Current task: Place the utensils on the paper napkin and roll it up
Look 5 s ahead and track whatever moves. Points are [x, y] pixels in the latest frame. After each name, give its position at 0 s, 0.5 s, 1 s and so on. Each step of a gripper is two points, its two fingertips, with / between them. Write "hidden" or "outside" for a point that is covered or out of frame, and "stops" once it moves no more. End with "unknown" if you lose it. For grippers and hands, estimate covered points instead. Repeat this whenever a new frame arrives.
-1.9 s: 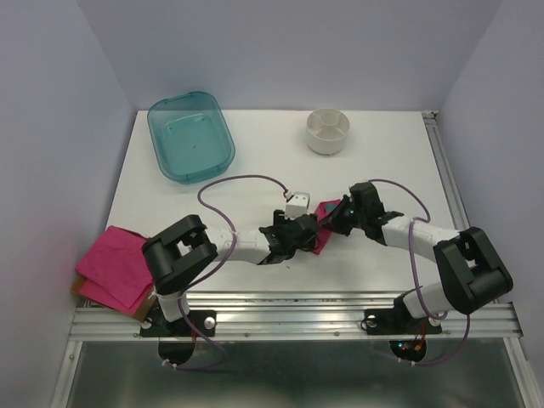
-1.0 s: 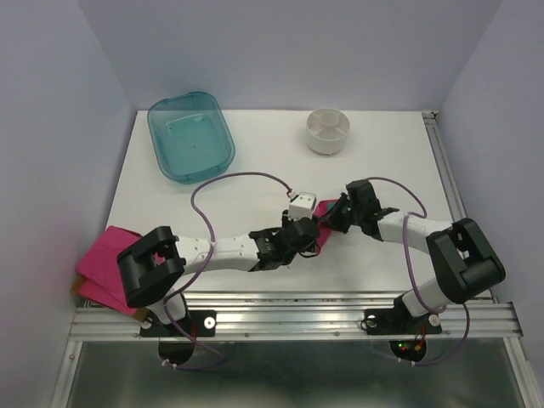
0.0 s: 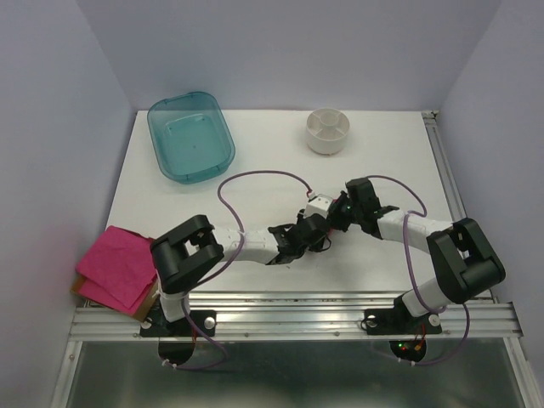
robot's left gripper: [311, 232]/[322, 236] [310, 234]/[322, 238] [309, 227]/[324, 232] [322, 229]/[329, 232] [320, 232]/[326, 235] [316, 232]/[322, 235] stops
robot's right gripper: [317, 219]/[317, 219] [316, 216]/[316, 216] [316, 216]/[316, 216] [316, 216]/[316, 216] [316, 216]/[316, 216] [316, 216]/[316, 216] [317, 216]/[317, 216] [323, 215]/[323, 215] [330, 225]/[330, 225] [333, 235]/[333, 235] [333, 237]/[333, 237]

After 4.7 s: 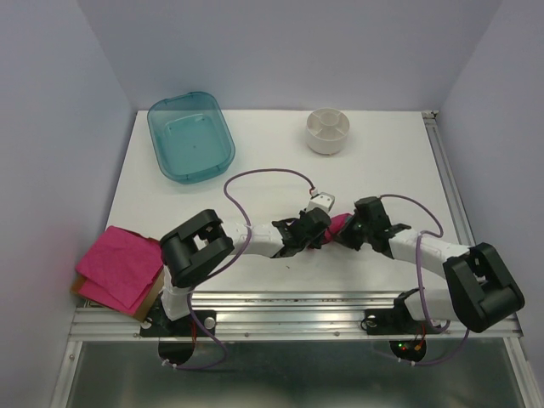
robot's left gripper: [313, 232]/[320, 235] [313, 233]/[317, 234] [294, 217]/[306, 222] [299, 212]/[306, 215] [308, 217]/[310, 217] [309, 235]/[309, 235] [300, 230]/[300, 230] [305, 212]/[309, 214] [299, 234]/[299, 234] [289, 235]/[292, 236] [305, 204]/[322, 211]

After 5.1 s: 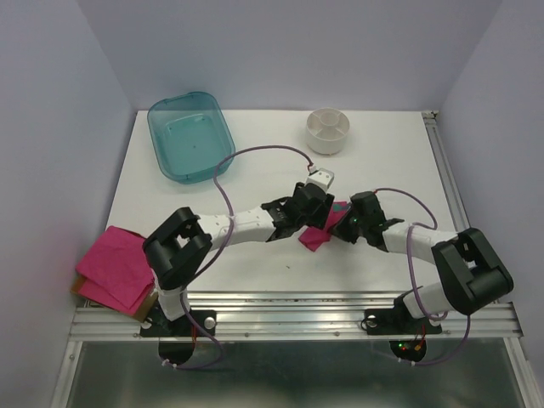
robot's left gripper: [307, 208]/[325, 216] [310, 222]/[326, 231] [312, 229]/[327, 238] [312, 229]/[327, 238] [312, 229]/[327, 238] [313, 230]/[327, 239] [313, 230]/[327, 240] [314, 232]/[329, 242] [305, 217]/[324, 228] [277, 209]/[301, 215] [272, 201]/[294, 207]
robot's right gripper: [331, 230]/[331, 230] [333, 234]/[333, 234] [335, 235]/[336, 236] [346, 233]/[354, 239] [340, 224]/[352, 231] [337, 219]/[349, 226] [340, 222]/[347, 226] [339, 221]/[341, 222] [338, 220]/[338, 220] [333, 209]/[333, 209] [325, 201]/[325, 201]

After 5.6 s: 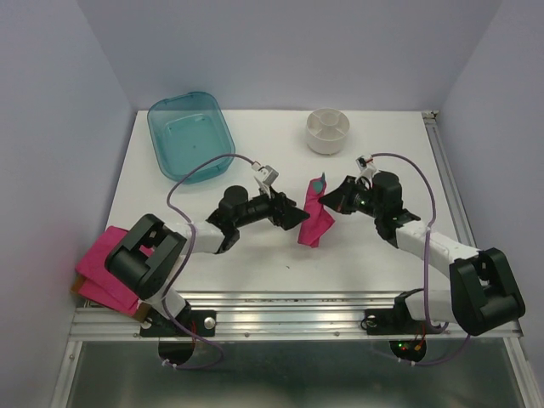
pink napkin roll with teal utensils: [315, 214] [315, 215] [314, 215] [312, 216] [312, 217] [312, 217] [311, 218] [310, 217] [309, 215] [307, 212] [304, 201]
robot's left gripper: [296, 203]/[309, 214] [304, 200]/[315, 208] [307, 203]/[315, 209] [310, 207]/[315, 211] [311, 207]/[315, 210] [314, 208]/[314, 209] [313, 210]/[314, 210] [312, 209]/[313, 209] [310, 206]/[311, 206] [308, 207]/[309, 207] [302, 193]/[303, 193]
robot's right gripper: [319, 199]/[319, 199] [317, 199]/[317, 199] [316, 199]/[316, 199] [314, 201]/[314, 201] [312, 201]/[312, 201] [312, 201]/[313, 201] [313, 199]/[323, 199] [318, 219]/[326, 219] [326, 216]/[326, 216] [328, 219]/[328, 219] [327, 221]/[333, 221]

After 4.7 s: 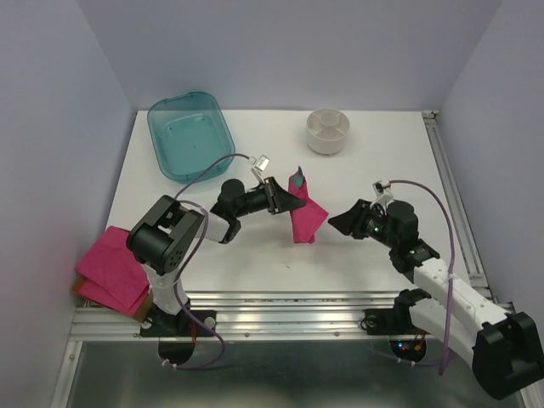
pink napkin roll with teal utensils: [305, 211] [304, 199] [306, 202] stops
robot's left gripper: [305, 202]/[305, 201] [303, 192]/[304, 192] [308, 197]/[309, 197] [311, 198]/[313, 198] stops
robot's right gripper: [327, 220]/[333, 221] [324, 215]/[330, 215] [312, 213]/[318, 213] [311, 213]/[318, 213] [310, 213]/[318, 213] [309, 211]/[317, 210] [310, 211]/[317, 209] [310, 213]/[317, 212] [309, 213]/[314, 211] [308, 213]/[312, 210] [307, 213]/[308, 211]

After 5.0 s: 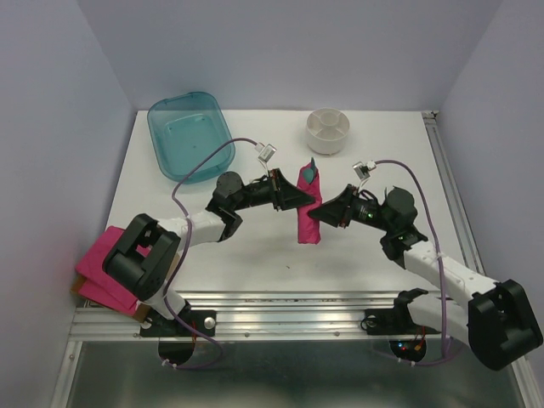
pink napkin roll with teal utensils: [309, 204] [309, 206] [309, 203] [307, 195] [307, 191] [311, 192] [313, 193] [314, 192] [314, 189] [315, 189] [303, 180]
robot's left gripper: [314, 198]/[315, 198] [313, 198]/[315, 200] [307, 195]/[313, 201] [312, 205]/[317, 212] [317, 207]/[319, 210] [320, 210]/[321, 211] [323, 210]/[324, 211] [323, 208]/[327, 212] [324, 202]/[326, 204] [326, 201]/[326, 202] [319, 195]/[319, 195]
robot's right gripper: [307, 213]/[308, 211] [307, 214]/[307, 214] [307, 211]/[307, 211] [305, 200]/[306, 200] [306, 198]/[306, 198] [306, 195]/[307, 194] [305, 190]/[305, 190] [305, 188]/[306, 188] [306, 185]/[306, 185] [307, 187]/[307, 187] [307, 186]/[311, 183]

